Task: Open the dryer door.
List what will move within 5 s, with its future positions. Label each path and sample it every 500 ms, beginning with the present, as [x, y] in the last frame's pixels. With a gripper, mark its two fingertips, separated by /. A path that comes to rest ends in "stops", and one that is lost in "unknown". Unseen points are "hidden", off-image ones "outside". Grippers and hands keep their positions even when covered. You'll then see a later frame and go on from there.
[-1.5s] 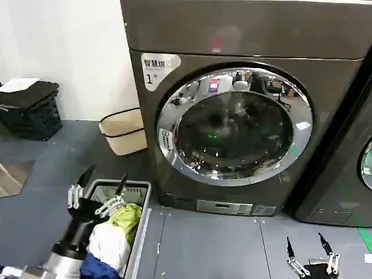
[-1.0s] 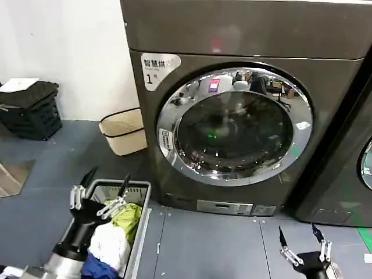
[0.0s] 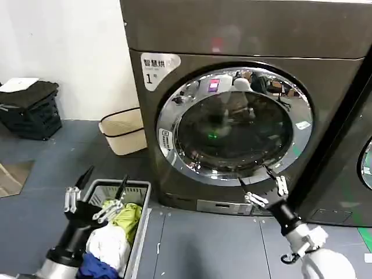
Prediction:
round chrome-rimmed dryer door: [234, 127] [234, 127] [234, 127] [234, 127] [234, 127] [234, 127] [234, 127] [234, 127] [233, 130] [233, 136] [236, 146]
left gripper: [94, 166]/[127, 174] [95, 167]/[128, 176] [97, 168]/[129, 177] [98, 169]/[131, 178] [98, 170]/[132, 179] [99, 170]/[133, 181] [97, 170]/[131, 182] [93, 171]/[126, 182] [85, 169]/[118, 180] [83, 167]/[116, 178] [99, 163]/[129, 176]
right gripper: [238, 177]/[263, 164] [221, 170]/[245, 156] [204, 164]/[227, 148] [187, 158]/[209, 140] [176, 153]/[197, 138] [169, 149]/[189, 135] [163, 149]/[183, 135] [159, 152]/[176, 136] [155, 161]/[173, 142] [156, 179]/[174, 156] [179, 203]/[190, 173]

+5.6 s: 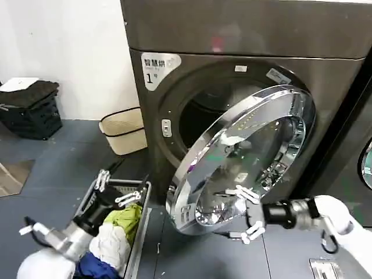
round chrome-rimmed dryer door: [240, 159] [241, 160] [260, 178] [289, 185] [318, 192] [346, 199] [354, 193] [363, 181] [366, 171] stops
left gripper: [123, 159]/[148, 174] [161, 155]/[177, 188] [203, 159]/[220, 196] [237, 166]/[255, 201] [271, 172]/[289, 206] [305, 178]/[324, 211] [317, 172]/[335, 204] [320, 168]/[338, 195] [312, 172]/[333, 200] [244, 174]/[265, 199] [178, 191]/[196, 208]
right gripper: [213, 232]/[213, 194] [260, 243]/[268, 205] [314, 239]/[333, 211] outside outside outside outside outside outside outside outside

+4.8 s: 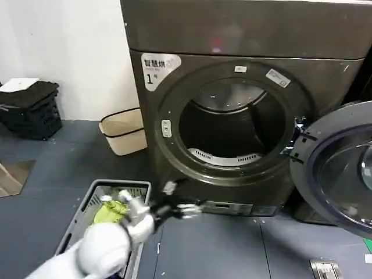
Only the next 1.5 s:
left gripper: [189, 179]/[209, 201] [160, 209]/[177, 220] [130, 239]/[144, 239] [100, 269]/[112, 258]

